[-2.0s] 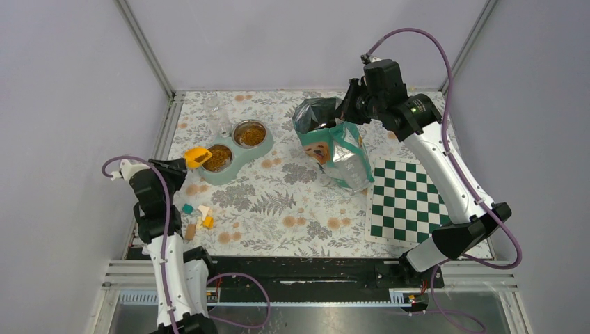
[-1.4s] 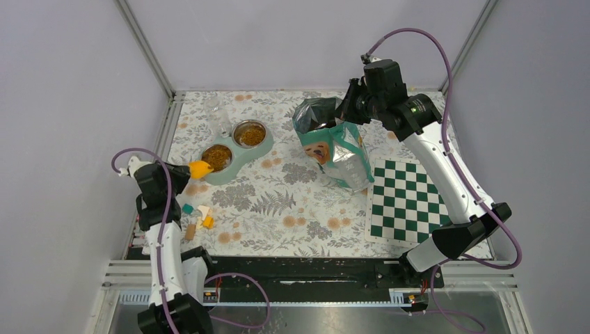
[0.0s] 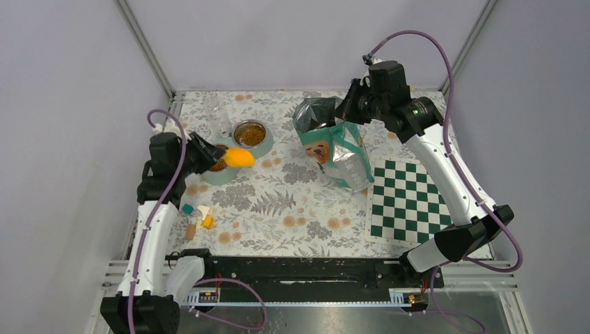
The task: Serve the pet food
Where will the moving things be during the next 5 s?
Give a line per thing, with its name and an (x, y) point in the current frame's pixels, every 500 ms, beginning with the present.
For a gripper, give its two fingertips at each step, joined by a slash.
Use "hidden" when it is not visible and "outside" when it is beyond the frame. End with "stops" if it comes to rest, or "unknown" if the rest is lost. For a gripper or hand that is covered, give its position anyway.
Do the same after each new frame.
orange plastic scoop: (230, 157) (243, 182) (254, 204) stops
teal dog food bag: (333, 145) (333, 145) (333, 146) (330, 150) (328, 154) (326, 154) (321, 153) (311, 149) (308, 149) (304, 150) (301, 153)
robot's left gripper: (220, 154)/(224, 151) (245, 197)/(248, 194) (222, 211)/(238, 195) (230, 160)/(249, 149) (287, 121)/(306, 124) (295, 127)/(297, 127) (288, 126)/(288, 126) (281, 122)/(282, 122) (280, 122)/(281, 122) (273, 117)/(273, 117) (265, 126)/(269, 125)
robot's right gripper: (335, 113)/(335, 113) (334, 115)/(334, 115) (335, 115)/(335, 115) (331, 121)/(331, 121) (322, 133)/(322, 133) (321, 129)/(321, 129) (318, 125)/(335, 118) (330, 160)/(348, 139) (313, 149)/(317, 144) (325, 136)/(325, 136) (324, 139)/(324, 139)

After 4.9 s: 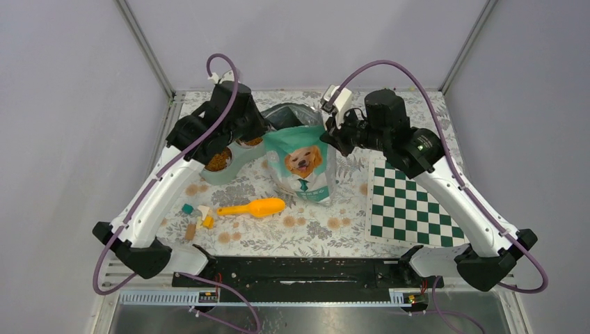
robot's left gripper: (267, 124)/(268, 124) (225, 94)/(244, 92) (255, 112)/(265, 125) (271, 115)/(275, 134) (278, 121)/(279, 131) (276, 125)/(276, 126) (267, 126)/(267, 126) (267, 113)/(276, 134) (280, 111)/(286, 136) (279, 131)/(279, 134) (278, 133)/(278, 133)
robot's right gripper: (322, 136)/(322, 136) (323, 142)/(329, 134) (314, 145)/(321, 134) (318, 141)/(318, 141) (317, 142)/(321, 137) (327, 138)/(327, 138) (334, 130)/(334, 130) (338, 150)/(352, 124) (322, 143)/(331, 119) (315, 134)/(315, 129) (315, 134)/(315, 132)

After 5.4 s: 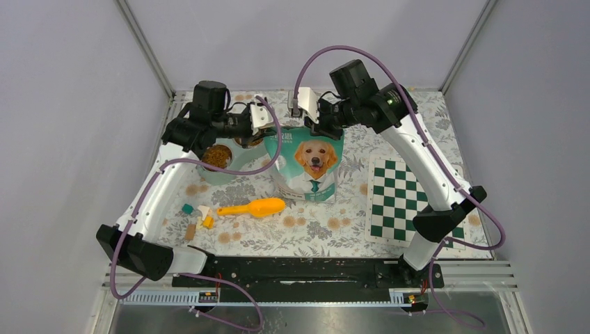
robot's left gripper: (276, 131)/(276, 131) (276, 131)/(276, 132) (275, 131)/(275, 132) (277, 108)/(282, 128) (301, 111)/(304, 131) (316, 131)/(316, 138) (317, 135)/(317, 136) (308, 134)/(308, 135) (296, 130)/(296, 131) (286, 128)/(286, 129) (277, 122)/(278, 125)
robot's right gripper: (312, 134)/(312, 134) (328, 132)/(328, 132) (329, 133)/(329, 133) (328, 134)/(328, 134) (329, 136)/(329, 136) (328, 135)/(328, 135) (328, 134)/(328, 134) (327, 133)/(327, 133) (328, 132)/(328, 132) (329, 132)/(329, 132) (331, 126)/(331, 126)

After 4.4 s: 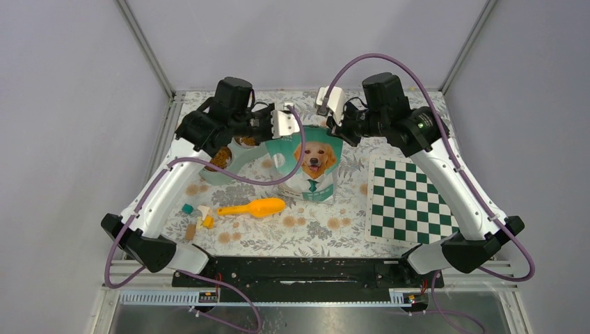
robot's left gripper: (286, 128)/(286, 129) (278, 123)/(278, 124) (273, 120)/(273, 121) (271, 119)/(271, 120) (271, 120)/(271, 120) (270, 121)/(270, 121) (270, 121)/(270, 122) (271, 122)/(271, 122) (272, 123)/(272, 123) (272, 120)/(272, 123) (279, 104)/(282, 122)
robot's right gripper: (329, 132)/(329, 132) (331, 126)/(331, 126) (331, 124)/(331, 124) (329, 127)/(330, 125) (297, 127)/(300, 110) (296, 124)/(296, 124) (303, 127)/(304, 123) (310, 128)/(311, 122) (326, 125)/(327, 121) (333, 124)/(335, 119) (337, 124)/(337, 124)

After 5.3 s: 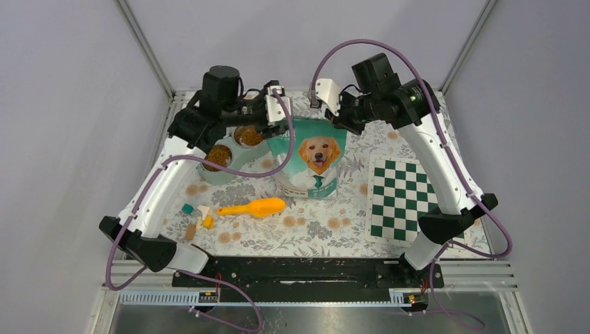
robot's left gripper: (292, 102)/(295, 126) (317, 111)/(318, 132) (322, 119)/(323, 128) (328, 122)/(328, 123) (319, 125)/(319, 125) (317, 123)/(317, 123) (307, 119)/(307, 119) (300, 119)/(300, 119) (293, 120)/(293, 120) stops
robot's right gripper: (336, 126)/(336, 126) (335, 127)/(335, 127) (333, 125)/(333, 125) (334, 124)/(334, 124) (335, 122)/(335, 122) (336, 120)/(336, 120) (331, 116)/(331, 116) (329, 116)/(329, 116) (331, 118)/(337, 107) (315, 123)/(316, 118) (313, 118)/(313, 118)

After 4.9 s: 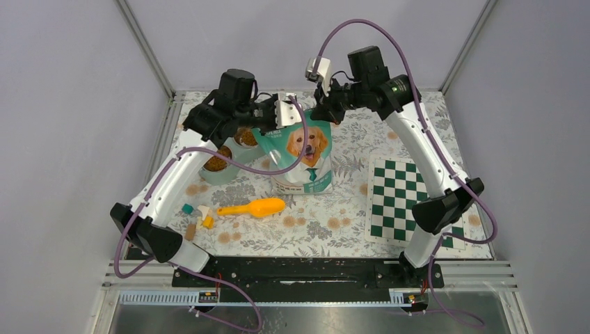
teal dog food bag: (297, 152) (298, 153) (301, 153) (304, 152) (326, 148) (339, 145) (340, 145) (340, 145) (339, 146) (338, 149) (334, 153)
robot's left gripper: (293, 118)/(293, 119) (292, 117)/(292, 118) (288, 114)/(288, 115) (277, 112)/(278, 112) (236, 110)/(236, 110) (263, 92)/(271, 118) (263, 72)/(281, 94) (264, 71)/(285, 90) (265, 73)/(287, 94) (275, 79)/(294, 104) (298, 95)/(308, 125)
robot's right gripper: (311, 117)/(311, 117) (319, 116)/(319, 116) (327, 116)/(327, 116) (330, 114)/(330, 114) (345, 117)/(345, 117) (341, 105)/(354, 91) (330, 110)/(347, 96) (334, 102)/(341, 96) (337, 109)/(337, 109) (332, 117)/(332, 117) (328, 126)/(328, 126)

